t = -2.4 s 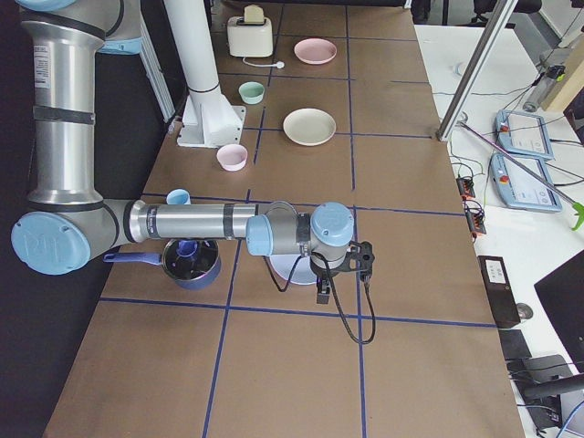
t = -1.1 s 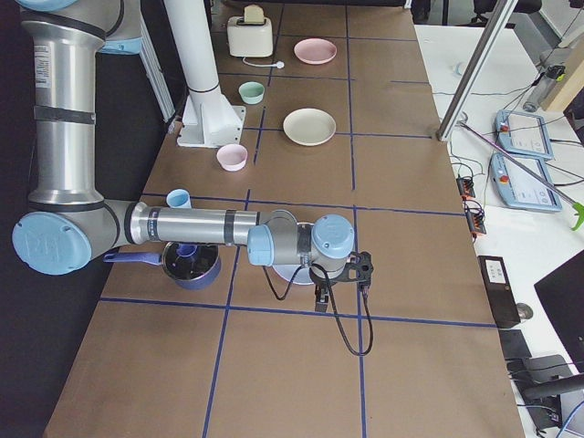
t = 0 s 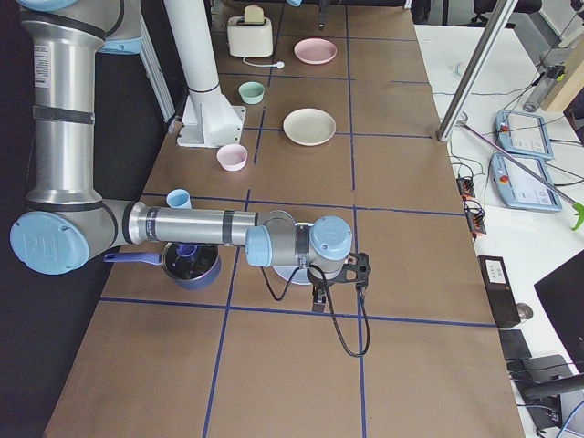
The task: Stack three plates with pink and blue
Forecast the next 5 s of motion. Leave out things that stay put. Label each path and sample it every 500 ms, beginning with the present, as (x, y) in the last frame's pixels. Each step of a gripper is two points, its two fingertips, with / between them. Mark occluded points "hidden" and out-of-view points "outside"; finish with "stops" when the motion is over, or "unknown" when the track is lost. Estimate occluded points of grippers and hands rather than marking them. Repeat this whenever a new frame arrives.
pink plate: (315, 51) (315, 51) (319, 55) (326, 62) (321, 81) (316, 102) (310, 122) stops
blue plate: (304, 254) (304, 254) (304, 254) (304, 254) (304, 254) (304, 254) (304, 254) (304, 254) (304, 254) (307, 221) (311, 169)
left gripper: (318, 312)/(318, 306) (317, 313)/(318, 307) (317, 314)/(318, 307) (317, 313)/(318, 307) (316, 307)/(316, 301) (315, 301)/(315, 295) (314, 295)/(314, 288) (310, 295)/(310, 288) (306, 296)/(306, 290) (308, 258)/(308, 253) (313, 197)/(313, 193)
right gripper: (321, 30)/(321, 26) (319, 39)/(319, 36) (322, 46)/(322, 42) (328, 50)/(328, 47) (326, 62)/(326, 59) (324, 75)/(324, 72) (322, 88)/(322, 84) (322, 88)/(322, 85) (323, 87)/(323, 83) (323, 85)/(323, 81) (324, 82)/(324, 78)

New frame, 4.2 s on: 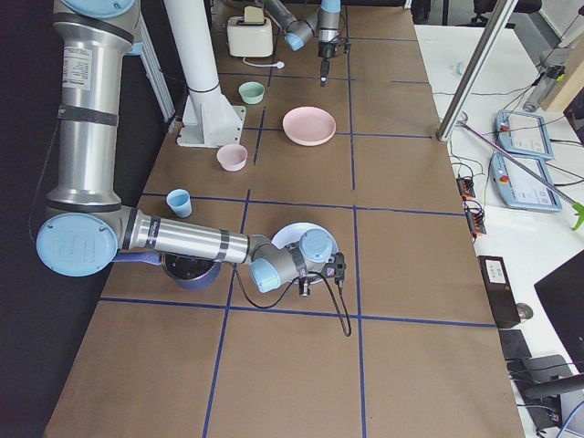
blue plate: (304, 254) (308, 201) (313, 149) (314, 122) stops
left gripper: (305, 297)/(305, 290) (310, 236)/(310, 231) (315, 175)/(315, 171) (319, 153)/(319, 150) (322, 172)/(323, 168) (326, 191)/(326, 187) (332, 230)/(332, 224) (338, 276)/(339, 270) (340, 303)/(340, 297) (335, 309)/(335, 302) (331, 314)/(331, 307)
right gripper: (323, 87)/(323, 83) (324, 84)/(324, 80) (324, 81)/(324, 77) (327, 76)/(327, 72) (333, 69)/(333, 65) (338, 61)/(338, 58) outside outside outside outside outside

